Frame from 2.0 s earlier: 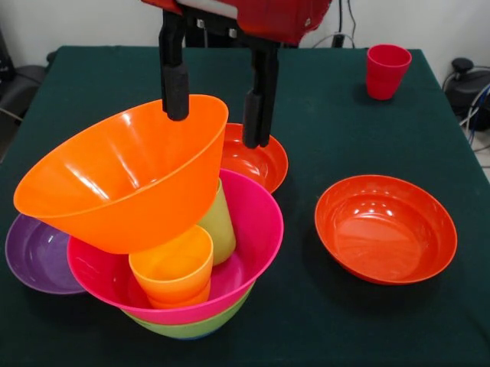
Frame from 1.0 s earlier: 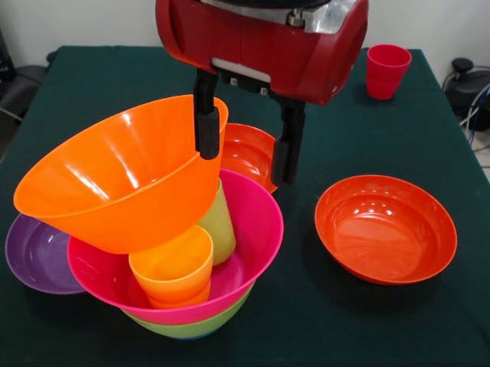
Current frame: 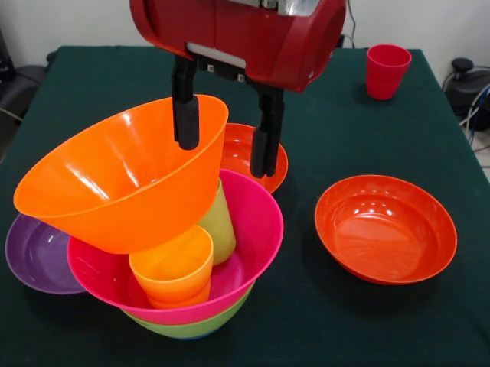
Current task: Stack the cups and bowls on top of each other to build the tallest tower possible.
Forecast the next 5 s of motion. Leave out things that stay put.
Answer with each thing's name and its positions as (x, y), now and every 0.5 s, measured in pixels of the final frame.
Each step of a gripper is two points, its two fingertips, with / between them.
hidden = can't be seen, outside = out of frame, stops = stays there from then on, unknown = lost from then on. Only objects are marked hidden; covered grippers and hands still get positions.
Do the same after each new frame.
gripper: (254, 171)/(200, 149) (252, 154)/(194, 132) (242, 152)/(183, 132) (208, 152)/(148, 136) (193, 161)/(134, 146) (157, 148)/(98, 132) (143, 138)/(84, 121) (172, 140)/(114, 123) (184, 134)/(124, 117) (186, 123)/(127, 108) (184, 138)/(125, 122)

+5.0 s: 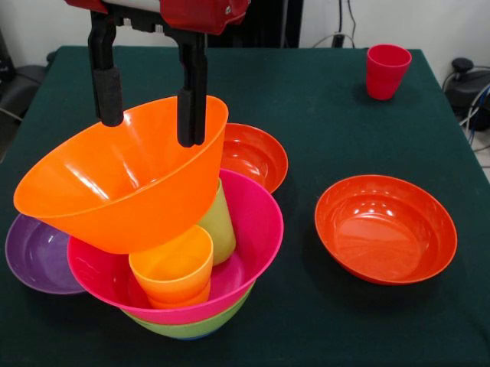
gripper: (184, 138)/(125, 122) (186, 150)/(127, 134) (192, 155)/(134, 139) (227, 161)/(167, 146) (238, 168)/(179, 154) (236, 178)/(178, 164) (234, 185)/(177, 170) (234, 188)/(178, 173) (233, 188)/(177, 173) (229, 190)/(172, 175) (225, 199)/(172, 184)

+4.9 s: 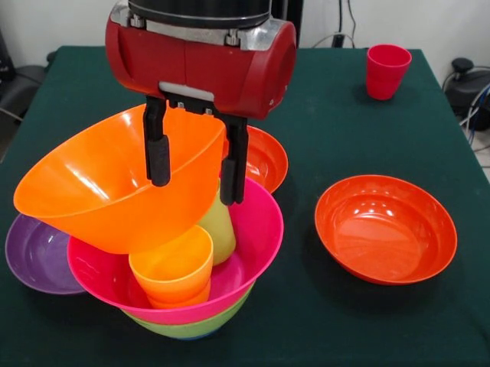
gripper: (225, 199)/(172, 184) (233, 204)/(182, 190) (228, 188)/(179, 174) (222, 154)/(170, 140) (240, 116)/(180, 104) (239, 135)/(185, 123) (247, 157)/(198, 145) (238, 161)/(191, 149) (214, 168)/(168, 155) (196, 184)/(150, 171) (205, 193)/(159, 181)

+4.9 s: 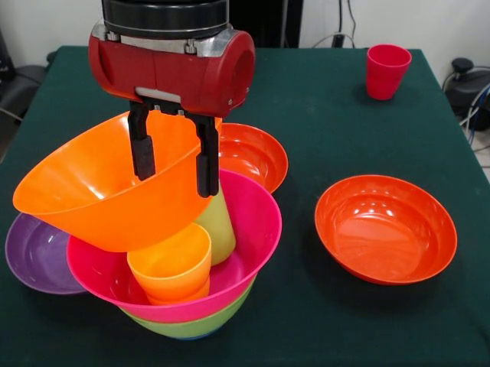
large orange bowl: (124, 174) (124, 174) (124, 174) (124, 174) (124, 174) (128, 176) (148, 177) (171, 178) (183, 179) (173, 177) (165, 175)
gripper: (201, 191)/(156, 179) (203, 195)/(158, 183) (196, 198)/(152, 186) (203, 201)/(160, 189) (213, 203)/(169, 191) (233, 204)/(188, 193) (268, 207)/(222, 197) (301, 217)/(252, 208) (316, 225)/(266, 217) (303, 165)/(253, 155) (310, 65)/(251, 55)

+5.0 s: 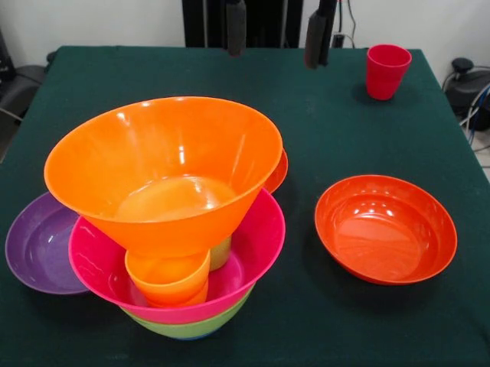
gripper: (311, 63)/(250, 53) (332, 18)/(258, 8) outside (415, 12)/(335, 1) (460, 92)/(386, 81) (441, 156)/(372, 143) (357, 203)/(294, 183) (377, 251)/(316, 228) (441, 271)/(374, 246) (454, 281)/(385, 254) (438, 290)/(371, 260)

